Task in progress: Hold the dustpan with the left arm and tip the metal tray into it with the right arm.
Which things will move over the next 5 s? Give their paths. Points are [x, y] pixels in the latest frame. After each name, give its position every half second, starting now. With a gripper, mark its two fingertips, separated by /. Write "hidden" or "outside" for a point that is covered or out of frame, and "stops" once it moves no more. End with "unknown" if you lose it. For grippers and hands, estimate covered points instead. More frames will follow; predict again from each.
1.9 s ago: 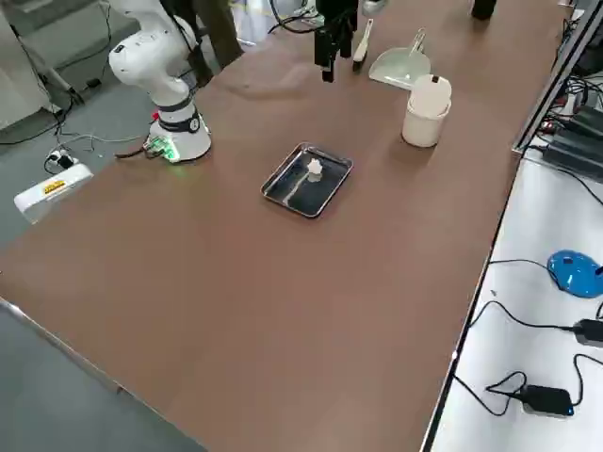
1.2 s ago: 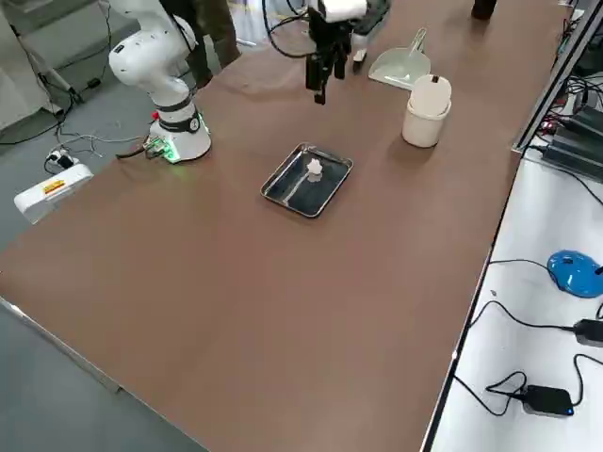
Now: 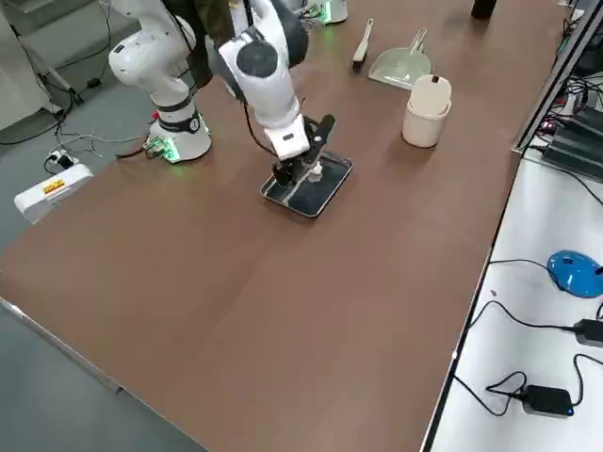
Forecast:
metal tray: [307, 180] [307, 180] [307, 180] [307, 180] [307, 180] [306, 179] [304, 178] [308, 177] [317, 175] [327, 148] [338, 113]
pale green dustpan: [401, 64] [401, 64] [401, 64] [401, 64] [401, 64] [400, 64] [398, 64] [402, 62] [408, 60] [398, 68] [384, 80]
crumpled white paper: [315, 168] [315, 168] [315, 168] [315, 168] [315, 168] [313, 167] [311, 166] [314, 164] [321, 162] [334, 136] [348, 105]
robot's left gripper: outside outside [436, 20]/[417, 14] [432, 36]/[413, 32] [428, 39]/[410, 34] [424, 41]/[407, 36] [420, 42]/[410, 39] [422, 41]/[415, 39] [433, 34]/[426, 33] [414, 39]/[407, 37] [396, 49]/[389, 46]
robot's right gripper: [293, 182]/[307, 154] [292, 213]/[302, 185] [290, 218]/[298, 193] [289, 220]/[297, 200] [289, 218]/[294, 203] [290, 215]/[293, 208] [293, 211]/[294, 209] [294, 210]/[294, 209] [303, 207]/[303, 206] [312, 187]/[312, 185] [328, 142]/[329, 141]

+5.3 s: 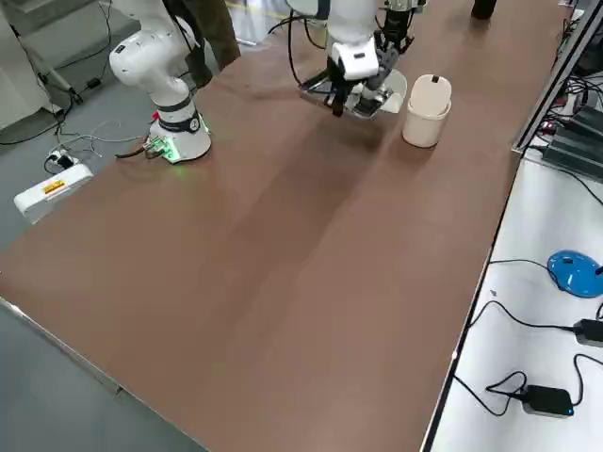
metal tray: [345, 92] [349, 68] [356, 58] [366, 58] [373, 56] [378, 53] [383, 49] [382, 51] [370, 59] [359, 67] [342, 98]
pale green dustpan: [375, 87] [371, 91] [370, 92] [371, 92] [372, 91] [372, 91] [373, 91] [372, 89] [386, 73] [399, 58] [425, 41]
crumpled white paper: [357, 87] hidden hidden hidden hidden hidden [370, 89] [370, 84] [384, 69] [397, 53] [422, 38]
robot's left gripper: [392, 58]/[385, 56] [389, 68]/[381, 66] [391, 67]/[383, 66] [391, 67]/[383, 65] [392, 67]/[384, 65] [392, 67]/[384, 65] [392, 67]/[384, 65] [392, 63]/[384, 61] [401, 49]/[394, 47] [420, 32]/[412, 30] [447, 14]/[439, 12]
robot's right gripper: [337, 115]/[337, 113] [343, 69]/[344, 69] [352, 55]/[353, 55] [369, 45]/[369, 45] [380, 36]/[380, 36] [387, 15]/[387, 16] [390, 14]/[390, 15] [389, 28]/[389, 29] [378, 31]/[379, 31] [351, 63]/[352, 62] [325, 110]/[326, 109]

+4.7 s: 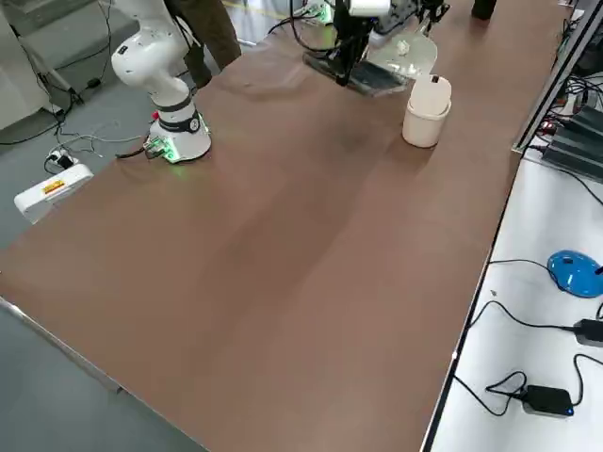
metal tray: [354, 70] [334, 116] [320, 153] [311, 182] [310, 189] stops
pale green dustpan: [404, 52] [439, 33] [460, 34] [472, 47] [476, 52] [478, 55] [478, 57] [478, 57] stops
crumpled white paper: [402, 47] [435, 32] [454, 35] [466, 48] [464, 56] [458, 62] [455, 67] [454, 69] [453, 72] [451, 74] [448, 76]
robot's left gripper: [427, 26]/[419, 24] [461, 4]/[452, 4] [481, 11]/[472, 11] [494, 22]/[484, 22] [499, 20]/[489, 22] [500, 16]/[490, 20] [497, 19]/[487, 22] [499, 16]/[490, 19] [496, 17]/[487, 20] [497, 18]/[488, 22] [492, 20]/[484, 23]
robot's right gripper: [341, 83]/[342, 82] [314, 136]/[315, 135] [296, 187]/[297, 186] [297, 215]/[298, 214] [297, 219]/[298, 217] [296, 224]/[305, 207] [304, 214]/[316, 185] [311, 162]/[325, 134] [312, 91]/[325, 67] [309, 81]/[327, 59] [306, 74]/[326, 52]

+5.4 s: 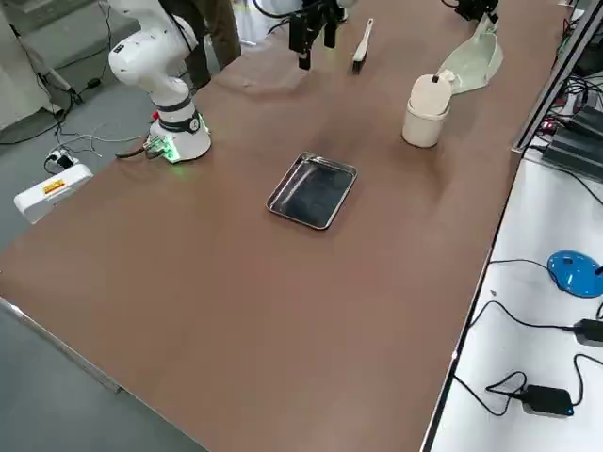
pale green dustpan: [473, 60] [472, 59] [470, 59] [470, 58] [469, 58] [472, 49] [477, 35] [481, 21] [450, 34] [418, 46] [413, 49]
robot's left gripper: [494, 17]/[486, 21] [494, 13]/[486, 17] [490, 14]/[482, 17] [492, 10]/[485, 13] [489, 11]/[482, 14] [492, 5]/[485, 9] outside outside [452, 7]/[444, 9] [432, 21]/[425, 21] [427, 27]/[420, 27]

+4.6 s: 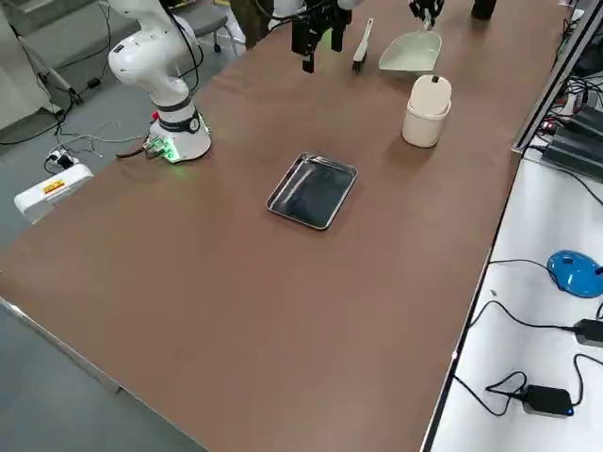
pale green dustpan: [412, 49] [414, 50] [415, 56] [414, 61] [410, 64] stops
robot's left gripper: [432, 21]/[425, 22] [428, 28]/[421, 27] [439, 33]/[432, 32] [436, 38]/[429, 36] [431, 43]/[424, 41] [431, 44]/[424, 42] [433, 46]/[425, 44] [448, 37]/[427, 33] [459, 12]/[439, 6] outside outside
robot's right gripper: [309, 69]/[335, 50] [310, 69]/[336, 50] [317, 75]/[343, 55] [319, 78]/[345, 58] [320, 78]/[346, 58] [318, 78]/[344, 58] [314, 75]/[339, 55] stops

